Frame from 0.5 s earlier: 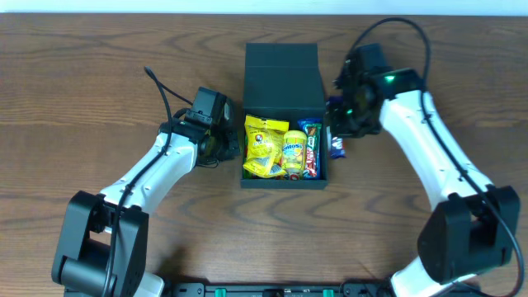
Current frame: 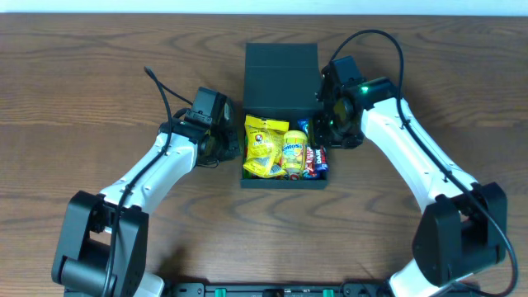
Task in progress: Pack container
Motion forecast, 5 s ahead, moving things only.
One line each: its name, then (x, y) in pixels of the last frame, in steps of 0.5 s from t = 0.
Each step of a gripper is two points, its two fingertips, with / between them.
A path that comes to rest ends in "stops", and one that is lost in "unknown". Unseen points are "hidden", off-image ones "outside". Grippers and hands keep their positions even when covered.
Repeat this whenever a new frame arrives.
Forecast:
dark green box with hinged lid: (284, 117) (284, 117) (284, 117) (284, 117) (284, 117) (284, 117) (284, 117) (284, 117) (284, 113) (284, 109) (283, 104)
robot's left gripper: (242, 143)/(242, 142) (242, 143)/(242, 142) (242, 143)/(242, 143) (242, 143)/(242, 143) (242, 143)/(242, 143) (242, 143)/(242, 143) (242, 143)/(242, 143) (232, 118)/(233, 118) (234, 82)/(234, 82) (252, 66)/(252, 66) (259, 62)/(260, 62)
robot's right gripper: (309, 143)/(330, 143) (320, 140)/(320, 140) (322, 145)/(322, 145) (319, 148)/(319, 148) (317, 151)/(317, 151) (317, 154)/(317, 154) (316, 159)/(316, 159) (347, 121)/(347, 121) (321, 105)/(321, 105) (312, 84)/(312, 84) (318, 68)/(318, 68)

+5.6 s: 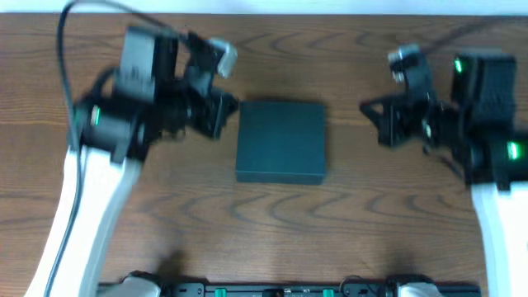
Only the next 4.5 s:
robot's left gripper: (245, 94)/(246, 94) (219, 191)/(232, 196) (208, 197)/(240, 203) (167, 181)/(207, 187) (145, 184)/(186, 187) stops
robot's right gripper: (362, 108)/(362, 108) (341, 213)/(357, 210) (333, 213)/(361, 221) (333, 213)/(361, 222) (333, 213)/(361, 222) (333, 213)/(361, 222) (350, 196)/(387, 194) (354, 197)/(396, 186) stops

